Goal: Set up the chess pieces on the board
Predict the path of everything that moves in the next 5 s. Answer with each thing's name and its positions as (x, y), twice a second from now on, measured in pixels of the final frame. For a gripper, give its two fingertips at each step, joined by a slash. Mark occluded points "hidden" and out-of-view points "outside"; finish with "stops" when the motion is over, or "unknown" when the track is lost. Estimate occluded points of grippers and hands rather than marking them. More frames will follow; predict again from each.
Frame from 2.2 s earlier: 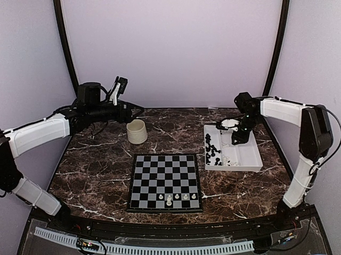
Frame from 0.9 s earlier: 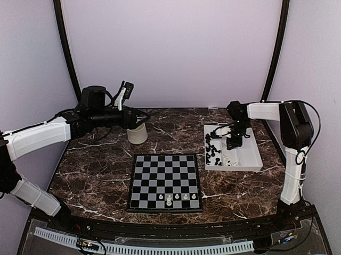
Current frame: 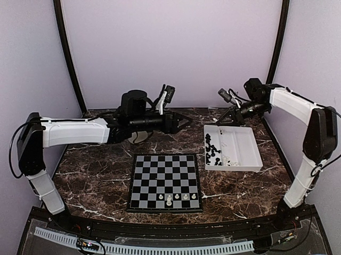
white chess piece: (215, 120) (204, 125) (205, 125) (204, 126) (197, 129) (166, 163) (153, 201) (149, 203) stops
robot's left gripper: (182, 117)/(191, 120) (198, 119)/(204, 120) (201, 121)/(206, 122) (204, 123)/(205, 124) (194, 124)/(195, 125) (159, 168)/(160, 170) (152, 197)/(154, 199) (148, 200)/(149, 202) (150, 200)/(151, 202) (152, 200)/(154, 202) (150, 199)/(154, 203)
robot's right gripper: (217, 124)/(217, 123) (207, 130)/(206, 129) (206, 129)/(206, 128) (206, 128)/(206, 128) (215, 134)/(215, 129) (221, 144)/(225, 138) (221, 144)/(224, 139) (220, 147)/(223, 141) (220, 148)/(223, 143) stops

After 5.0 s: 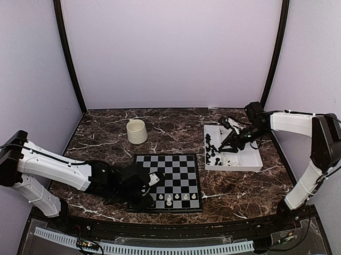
white chess piece: hidden (224, 145) (224, 145) (224, 145) (222, 144) (221, 143) (220, 134) (217, 116) (216, 112) hidden hidden
robot's left gripper: (150, 199)/(154, 203) (151, 178)/(159, 189) (157, 126)/(170, 135) (169, 134)/(181, 141) (169, 135)/(181, 142) (170, 136)/(181, 142) (173, 132)/(184, 138) (199, 113)/(213, 122) (204, 108)/(216, 117) (210, 104)/(220, 112) (208, 105)/(216, 110)
robot's right gripper: (220, 150)/(223, 144) (221, 140)/(225, 134) (228, 134)/(232, 129) (227, 146)/(231, 142) (221, 147)/(224, 142) (219, 144)/(221, 142) (223, 132)/(224, 132) (215, 114)/(215, 116) (215, 106)/(215, 108) stops

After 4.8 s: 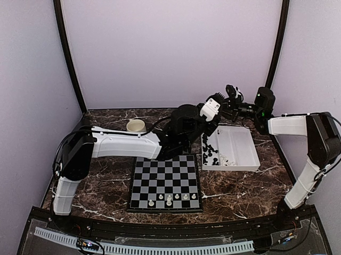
white chess piece: hidden hidden hidden (172, 120) (146, 173) (140, 196) (144, 202) (144, 203) stops
robot's left gripper: (209, 104)/(219, 112) (210, 106)/(212, 108) (204, 109)/(205, 110) (171, 115)/(172, 116) (143, 173)/(144, 174) (138, 196)/(139, 197) (142, 200)/(143, 201) (142, 202)/(143, 203) (141, 203)/(143, 203) (139, 201)/(145, 205) (140, 169)/(150, 177)
robot's right gripper: (213, 106)/(212, 108) (213, 104)/(212, 107) (218, 101)/(217, 108) (226, 117)/(231, 116) (227, 124)/(232, 122) (226, 128)/(231, 125) (226, 129)/(230, 127) (226, 130)/(230, 128) (226, 131)/(229, 129) (226, 132)/(229, 130) (228, 131)/(232, 128)

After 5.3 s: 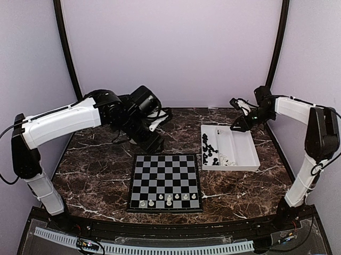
white chess pawn: (225, 160) (225, 160) (225, 160) (224, 161) (224, 161) (224, 161) (223, 156) (218, 142) (209, 142) stops
robot's left gripper: (152, 141)/(162, 150) (172, 132)/(183, 138) (173, 134)/(184, 140) (172, 137)/(183, 142) (172, 137)/(183, 142) (172, 138)/(183, 143) (174, 137)/(185, 142) (194, 135)/(203, 135) (204, 141)/(210, 139) (209, 139)/(211, 137) (208, 140)/(211, 138)
robot's right gripper: (231, 129)/(235, 125) (225, 133)/(229, 130) (223, 155)/(227, 150) (223, 162)/(227, 156) (224, 160)/(227, 156) (225, 162)/(227, 159) (226, 158)/(228, 157) (219, 143)/(220, 141) (212, 145)/(212, 143) stops

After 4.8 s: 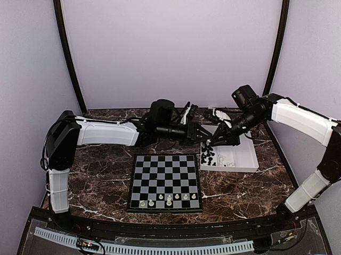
white chess pawn: (208, 142) (206, 144) (194, 147) (157, 162) (155, 174) (153, 186) (152, 197) stops
robot's left gripper: (208, 139)/(211, 137) (208, 140)/(210, 139) (195, 142)/(196, 142) (152, 164)/(153, 165) (147, 188)/(148, 189) (151, 194)/(152, 195) (154, 194)/(155, 195) (153, 192)/(155, 195) (151, 189)/(155, 195) (158, 158)/(166, 167) (172, 146)/(181, 151)
robot's right gripper: (211, 145)/(211, 142) (210, 144)/(211, 142) (221, 136)/(222, 130) (222, 148)/(224, 143) (221, 148)/(223, 143) (221, 149)/(223, 144) (221, 150)/(223, 145) (221, 150)/(223, 145) (221, 147)/(223, 142) (224, 147)/(227, 144) (224, 135)/(227, 132)

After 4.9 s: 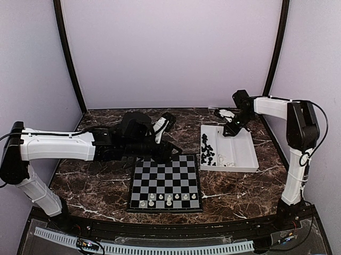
white chess piece: (220, 132) (220, 132) (220, 132) (221, 133) (222, 133) (221, 131) (206, 135) (203, 136) (202, 138) (201, 138) (188, 134)
robot's left gripper: (172, 146)/(181, 151) (173, 146)/(182, 151) (173, 147)/(182, 152) (172, 149)/(181, 154) (173, 148)/(182, 153) (176, 145)/(185, 149) (190, 136)/(196, 134) (198, 140)/(201, 136) (200, 139)/(202, 136) (201, 137)/(201, 136) (188, 136)/(189, 135)
robot's right gripper: (224, 135)/(227, 132) (221, 131)/(225, 127) (223, 135)/(228, 131) (224, 138)/(228, 135) (225, 137)/(227, 136) (224, 132)/(225, 131) (208, 139)/(209, 138) (205, 140)/(205, 138) (203, 142)/(203, 140) (202, 141)/(203, 139) (213, 134)/(214, 129)

